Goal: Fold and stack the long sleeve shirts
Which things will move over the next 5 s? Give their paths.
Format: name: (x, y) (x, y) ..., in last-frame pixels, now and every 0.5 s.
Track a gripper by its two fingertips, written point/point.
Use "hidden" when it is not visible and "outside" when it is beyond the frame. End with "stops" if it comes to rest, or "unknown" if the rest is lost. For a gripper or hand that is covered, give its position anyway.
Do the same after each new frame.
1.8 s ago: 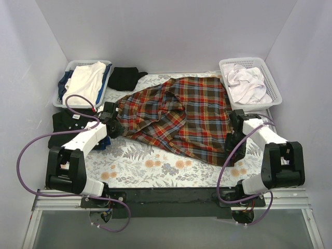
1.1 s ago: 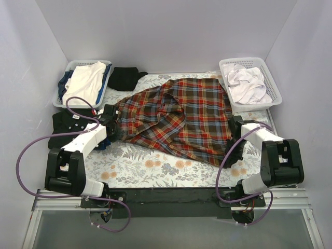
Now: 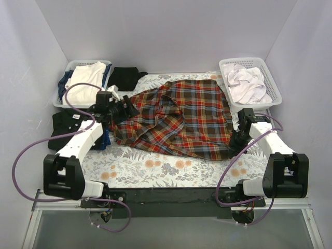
red plaid long sleeve shirt: (180, 120) (180, 120) (180, 120) (180, 120) (180, 120) (180, 114) stops
robot's left gripper: (129, 118)/(140, 113) (144, 124)/(157, 124) (134, 132)/(143, 131) (136, 135)/(144, 135) (134, 133)/(135, 133) (122, 118)/(123, 118) (121, 117)/(122, 117) (125, 119)/(127, 119) (115, 110)/(128, 105) (128, 132)/(140, 128) (126, 136)/(137, 133)
robot's right gripper: (229, 156)/(229, 156) (226, 156)/(226, 156) (225, 156)/(225, 156) (225, 156)/(225, 156) (225, 155)/(225, 155) (226, 145)/(226, 145) (223, 127)/(223, 127) (221, 114)/(222, 114) (218, 110)/(224, 111) (218, 131)/(222, 132) (218, 125)/(221, 126)

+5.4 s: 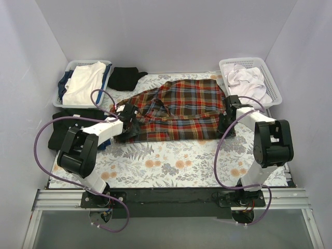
red plaid long sleeve shirt: (179, 113) (180, 122) (181, 123) (181, 123) (181, 123) (180, 122) (179, 121) (180, 123) stops
robot's left gripper: (125, 139)/(136, 134) (124, 153)/(135, 148) (122, 138)/(135, 131) (119, 135)/(132, 128) (116, 135)/(129, 127) (115, 137)/(128, 129) (115, 136)/(128, 128) (116, 136)/(129, 128) (121, 141)/(133, 134) (120, 141)/(125, 138) (121, 141)/(123, 140)
robot's right gripper: (217, 137)/(220, 138) (224, 147)/(226, 148) (200, 110)/(209, 109) (167, 115)/(175, 111) (162, 121)/(162, 121) (163, 92)/(163, 92) (163, 79)/(163, 79) (168, 104)/(168, 104) (171, 113)/(171, 113) (175, 111)/(175, 111) (185, 138)/(191, 135)

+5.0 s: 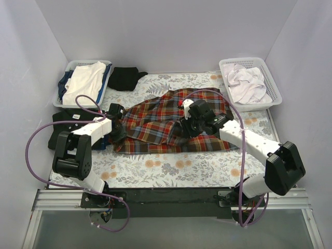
robot's right gripper: (184, 134)/(188, 132) (186, 143)/(194, 140) (173, 135)/(180, 131) (179, 126)/(179, 126) (200, 110)/(200, 110) (205, 131)/(216, 129) (174, 113)/(184, 112) (184, 135)/(191, 134) (185, 132)/(191, 131) (179, 133)/(184, 132) (195, 149)/(200, 148)

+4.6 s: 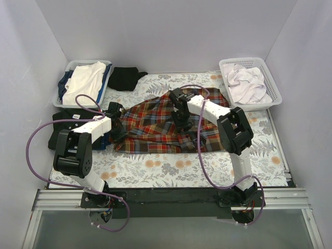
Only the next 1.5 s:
robot's right gripper: (179, 134)/(184, 133) (196, 151)/(201, 150) (208, 162)/(214, 161) (203, 164)/(210, 163)

